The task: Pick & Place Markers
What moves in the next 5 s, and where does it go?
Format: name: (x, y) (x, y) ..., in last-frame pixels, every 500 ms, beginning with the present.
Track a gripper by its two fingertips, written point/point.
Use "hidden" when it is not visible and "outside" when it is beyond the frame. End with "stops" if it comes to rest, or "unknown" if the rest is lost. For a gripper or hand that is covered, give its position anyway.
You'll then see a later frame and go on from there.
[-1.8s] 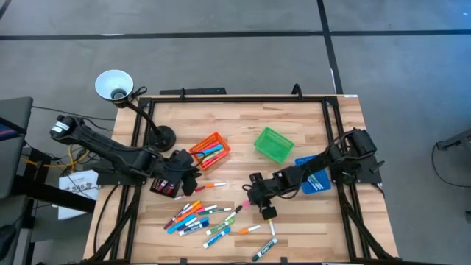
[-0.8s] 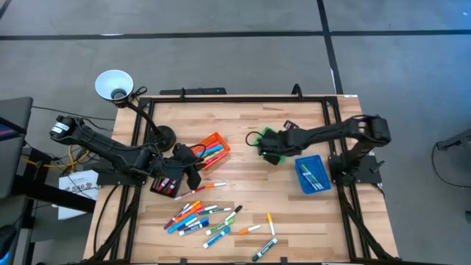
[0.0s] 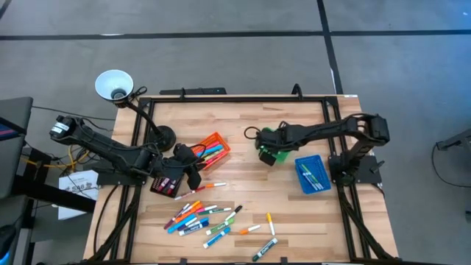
white marker with orange cap: (249, 230) (249, 230) (249, 230) (249, 230) (251, 222) (253, 201) (256, 181) (249, 171) (250, 178) hidden hidden
robot's right gripper: (270, 144)/(272, 141) (265, 179)/(266, 173) (252, 222)/(250, 215) (254, 233)/(250, 224) (252, 229)/(250, 224) (252, 217)/(251, 214) (265, 168)/(265, 167) (249, 178)/(251, 171) (254, 184)/(255, 177) (254, 178)/(254, 177) (276, 145)/(277, 144)

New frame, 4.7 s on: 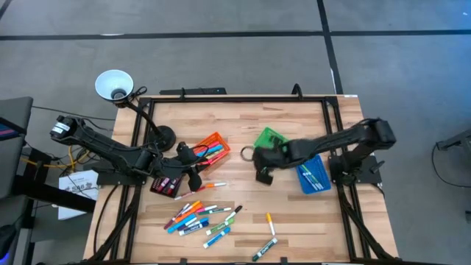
robot's right gripper: (260, 160)/(261, 158) (278, 146)/(280, 142) (269, 166)/(274, 159) (273, 204)/(278, 198) (267, 224)/(271, 219) (268, 218)/(269, 216) (254, 204)/(255, 202) (266, 163)/(268, 161) (277, 146)/(277, 144) (278, 139)/(280, 136) (270, 154)/(274, 148)

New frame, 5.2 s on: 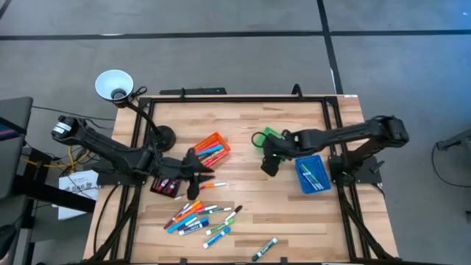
white marker with orange cap: (216, 185) (216, 185) (216, 185) hidden hidden hidden hidden (236, 172) (241, 164) (247, 156) (255, 151)
robot's left gripper: (215, 173)/(215, 177) (224, 193)/(224, 198) (224, 180)/(226, 187) (215, 180)/(216, 186) (214, 181)/(214, 183) (228, 176)/(228, 178) (230, 175)/(231, 177) stops
robot's right gripper: (266, 156)/(270, 151) (267, 171)/(267, 164) (256, 155)/(256, 148) (256, 145)/(256, 139) (252, 157)/(252, 151) (243, 177)/(242, 168) (235, 178)/(234, 170) (234, 179)/(233, 173) (234, 177)/(234, 175) (236, 170)/(236, 169) (267, 142)/(267, 141)

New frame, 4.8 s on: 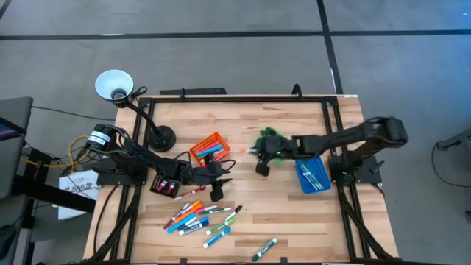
white marker with orange cap: (250, 151) (262, 151) (274, 150) (276, 150) (276, 150) (276, 150) hidden hidden hidden hidden hidden
thin marker with red cap: (190, 193) (190, 193) (190, 193) (190, 193) (190, 193) (189, 193) (190, 192) (210, 179) (220, 171) (220, 173) (224, 173)
robot's left gripper: (230, 173)/(232, 179) (230, 173)/(232, 179) (230, 173)/(232, 179) (227, 189)/(227, 195) (201, 193)/(202, 197) (193, 190)/(194, 194) (196, 190)/(196, 191) (218, 177)/(219, 178) (226, 166)/(226, 167) (227, 169)/(227, 171) (226, 170)/(227, 171)
robot's right gripper: (249, 152)/(250, 150) (279, 143)/(280, 142) (276, 143)/(278, 140) (275, 144)/(278, 140) (275, 144)/(278, 140) (275, 144)/(278, 140) (270, 146)/(273, 142) (255, 160)/(256, 155) (253, 164)/(253, 159) (237, 172)/(236, 166) (227, 177)/(226, 172)

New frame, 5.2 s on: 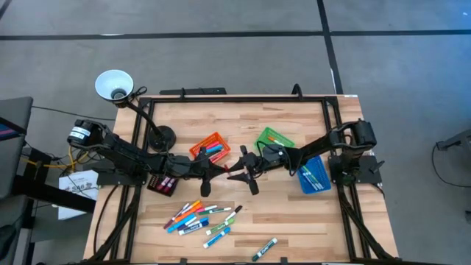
robot's right gripper: (227, 178)/(226, 172) (228, 181)/(227, 175) (236, 173)/(236, 168) (227, 167)/(229, 163) (228, 169)/(230, 165) (225, 174)/(226, 169) (223, 171)/(223, 166) (223, 169)/(223, 164) (222, 168)/(221, 163) (223, 171)/(223, 167) (226, 170)/(226, 169)

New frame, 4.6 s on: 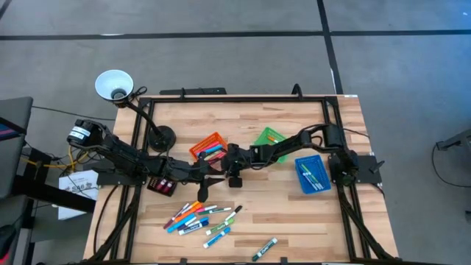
thin marker with red cap: hidden (233, 170) (238, 167) hidden (314, 179) (313, 179) hidden (313, 180) stops
robot's right gripper: (224, 172)/(224, 167) (228, 171)/(228, 169) (267, 163)/(267, 161) (307, 172)/(308, 171) (317, 181)/(318, 179) (311, 179)/(316, 175) (302, 181)/(305, 178) (272, 217)/(271, 212) (267, 245)/(264, 238) (267, 251)/(264, 245) (261, 247)/(260, 243)

